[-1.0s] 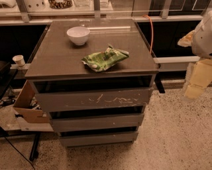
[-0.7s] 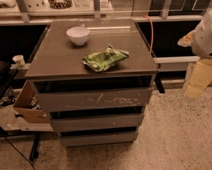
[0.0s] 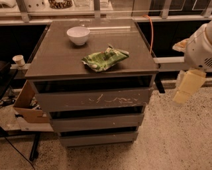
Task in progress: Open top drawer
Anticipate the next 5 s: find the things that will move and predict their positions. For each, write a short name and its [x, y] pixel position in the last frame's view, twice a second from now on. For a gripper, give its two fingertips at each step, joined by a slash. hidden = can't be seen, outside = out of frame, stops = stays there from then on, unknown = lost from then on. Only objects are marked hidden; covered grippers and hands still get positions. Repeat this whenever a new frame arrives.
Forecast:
robot gripper: [173, 48]/[176, 104] [157, 57]/[158, 110] [143, 65]/[144, 116] [138, 70]/[141, 119] [134, 75]/[137, 123] [132, 77]/[135, 124] [130, 80]/[132, 124] [128, 82]/[129, 124] [125, 82]/[127, 122] [123, 83]/[125, 121] [121, 82]/[123, 119]

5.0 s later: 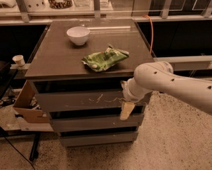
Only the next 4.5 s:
scratched gray drawer: [95, 99] [95, 99] [95, 99] [95, 99] [95, 99] [95, 100] [95, 101] [94, 103] [94, 105] [94, 106]
robot gripper: [121, 82]/[123, 119] [119, 81]/[121, 118] [118, 83]/[121, 118] [119, 84]/[122, 119] [120, 86]/[124, 119] [120, 87]/[127, 119] [120, 89]/[130, 121] [120, 91]/[132, 123] [120, 94]/[134, 125] [122, 97]/[140, 124]

